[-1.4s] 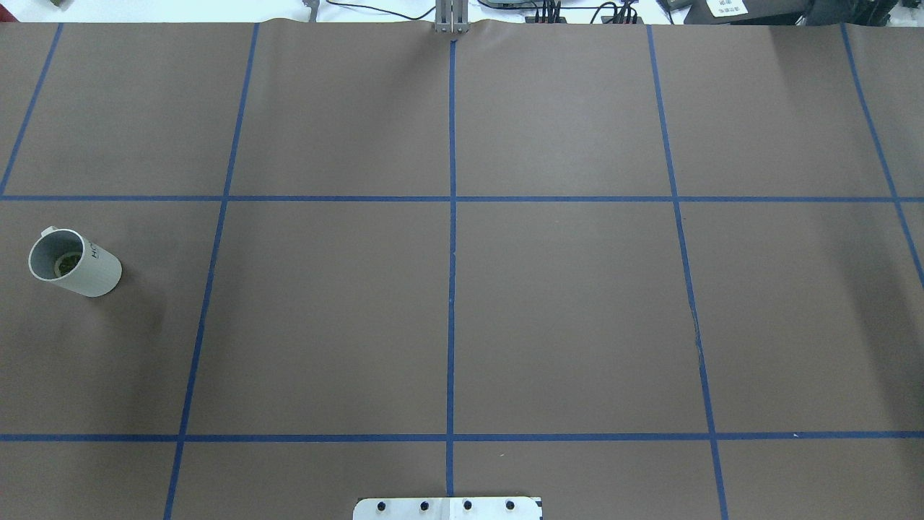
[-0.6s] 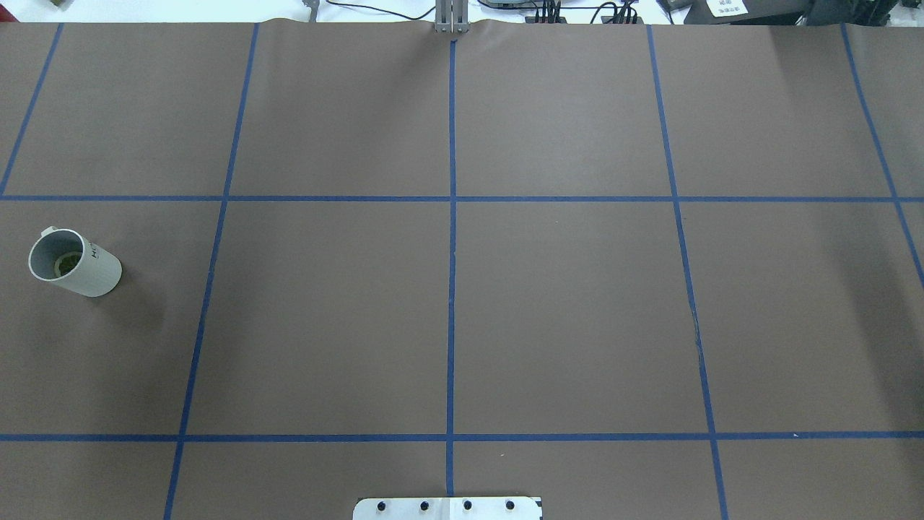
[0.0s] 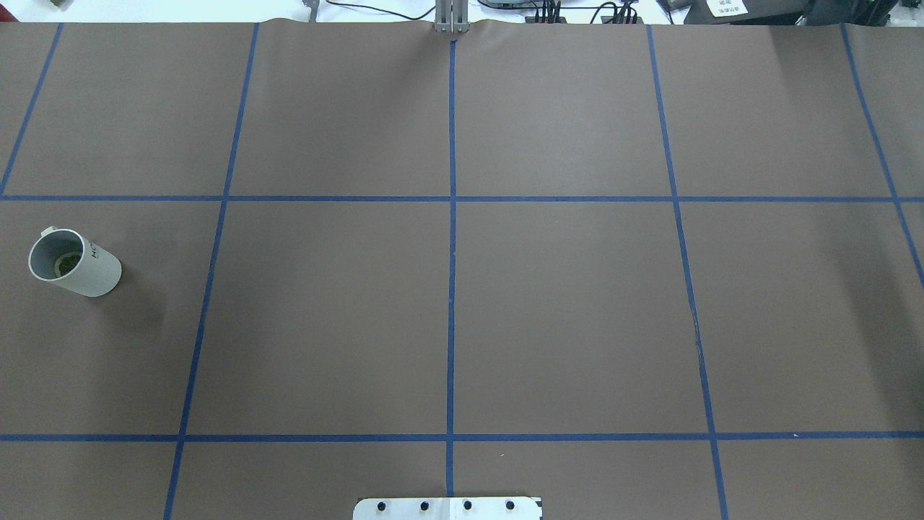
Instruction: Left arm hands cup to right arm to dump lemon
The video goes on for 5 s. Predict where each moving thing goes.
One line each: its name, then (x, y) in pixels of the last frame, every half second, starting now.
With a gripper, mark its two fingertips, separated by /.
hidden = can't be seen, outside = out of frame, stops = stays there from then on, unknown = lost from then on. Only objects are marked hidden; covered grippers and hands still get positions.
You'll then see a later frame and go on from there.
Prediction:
white mug: (75, 263) (75, 263) (75, 263) (75, 263) (75, 263) (75, 263) (79, 264) (82, 241) (110, 182) (168, 142) (238, 120)
yellow-green lemon: (69, 267) (69, 267) (69, 267) (69, 267) (69, 267) (69, 267) (74, 267) hidden (120, 155) hidden hidden
robot's left gripper: outside outside outside/(40, 223) outside/(56, 245) (11, 274)/(69, 256) (26, 283)/(76, 268) (52, 279)/(64, 275) (55, 257)/(58, 255) (81, 197)/(84, 195) (129, 129)/(133, 128) (211, 93)/(214, 91)
robot's right gripper: outside outside outside outside outside outside outside outside outside outside (874, 151)/(919, 151)

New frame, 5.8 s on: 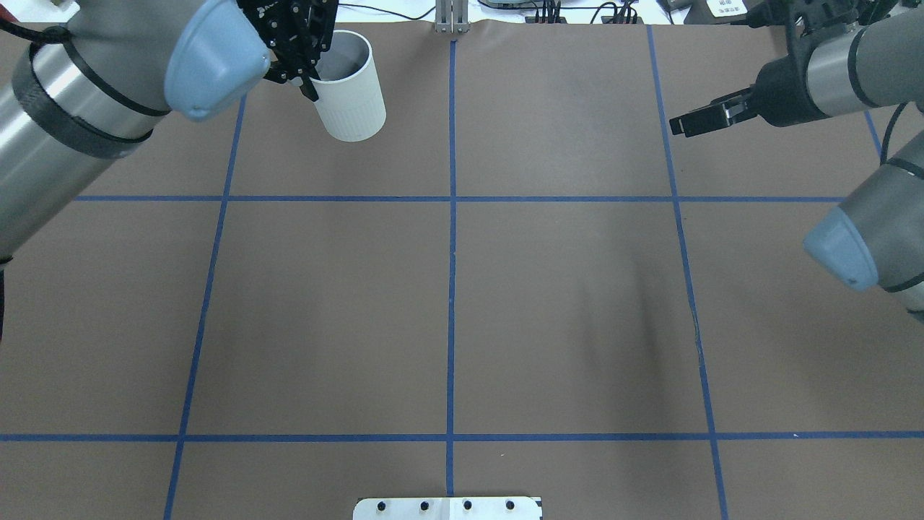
white mug: (345, 87) (395, 85) (436, 86) (458, 91) (475, 108) (494, 130) (507, 140) (517, 140) (525, 141) (530, 145) (534, 149)
robot's left gripper: (318, 99)/(321, 97) (367, 100)/(370, 97) (421, 96)/(423, 94) (432, 103)/(434, 101) (450, 123)/(453, 120) (468, 142)/(471, 139) (482, 152)/(485, 150) (492, 151)/(494, 149) (499, 154)/(502, 152) (505, 167)/(508, 164) (511, 174)/(513, 171)
robot's right gripper: (672, 129)/(717, 111) (616, 122)/(657, 92) (543, 154)/(583, 117) (520, 179)/(557, 135) (513, 188)/(550, 143) (511, 187)/(548, 142) (513, 185)/(550, 141) (510, 189)/(547, 145) stops

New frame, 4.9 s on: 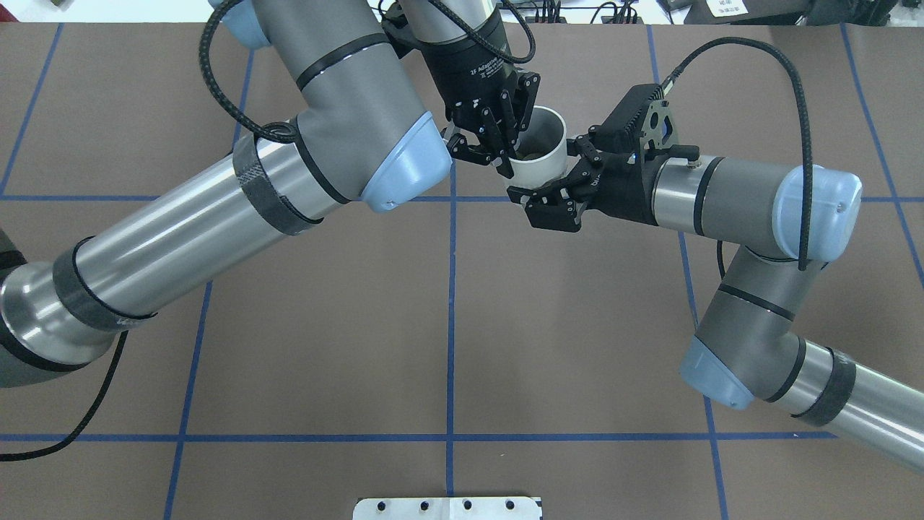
white mug: (534, 149) (536, 149) (536, 150) (535, 149) (534, 149) (532, 150) (545, 153) (624, 129) (760, 87) (875, 64) hidden
robot's left gripper: (510, 173)/(513, 171) (511, 174)/(514, 171) (511, 175)/(513, 172) (511, 174)/(513, 172) (511, 174)/(513, 172) (493, 185)/(530, 153) (480, 182)/(535, 133) (471, 167)/(525, 117) (471, 164)/(526, 113) stops
robot's right gripper: (507, 191)/(545, 147) (507, 191)/(545, 147) (506, 190)/(544, 146) (506, 190)/(544, 147) (505, 189)/(541, 149) (507, 190)/(542, 150) (519, 195)/(554, 156) (575, 175)/(611, 141) (719, 124)/(761, 97) (867, 93)/(919, 74) outside

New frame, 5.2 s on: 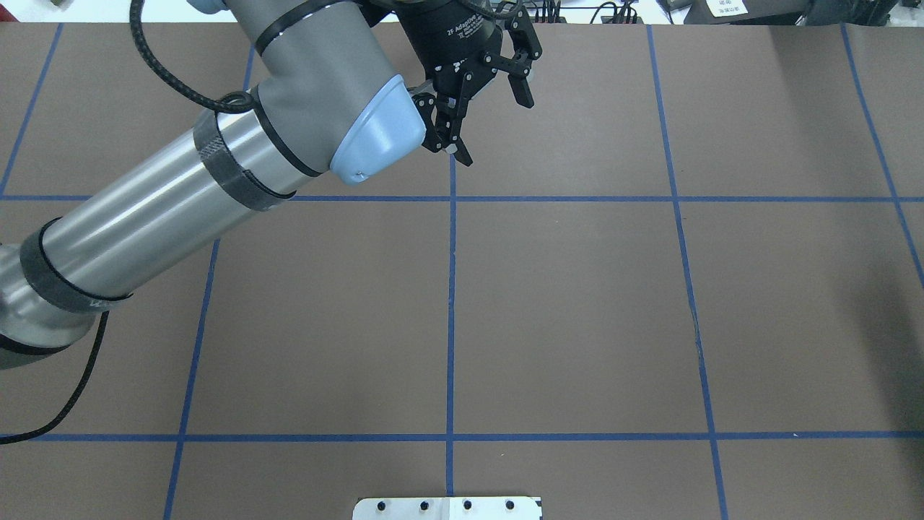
robot's left gripper: (468, 159)/(524, 107) (461, 159)/(516, 107) (449, 162)/(503, 110) (438, 158)/(492, 106) (427, 160)/(480, 109) (422, 153)/(475, 101) (416, 143)/(468, 90) (412, 138)/(464, 84) (410, 136)/(462, 83) stops

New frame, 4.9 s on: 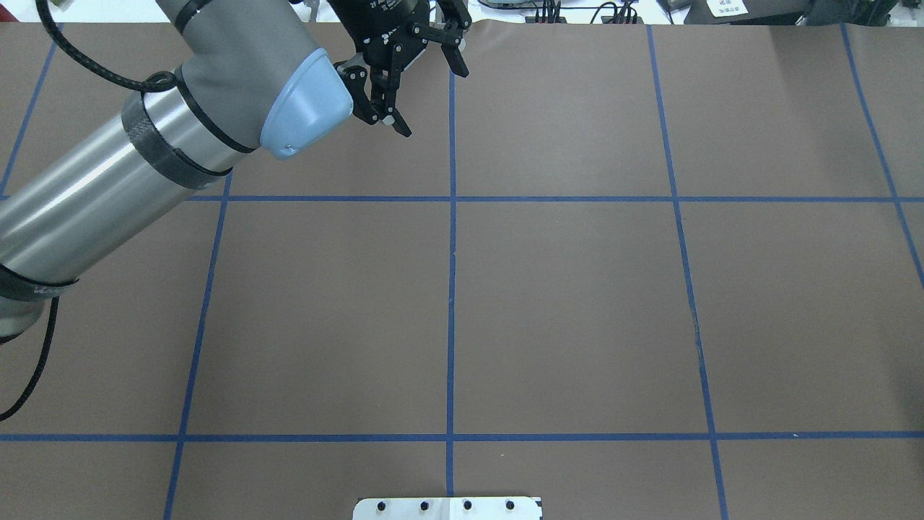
robot's left gripper: (409, 131)/(461, 78) (411, 130)/(463, 76) (411, 128)/(463, 74) (409, 124)/(461, 70) (410, 121)/(463, 66) (407, 115)/(461, 60) stops

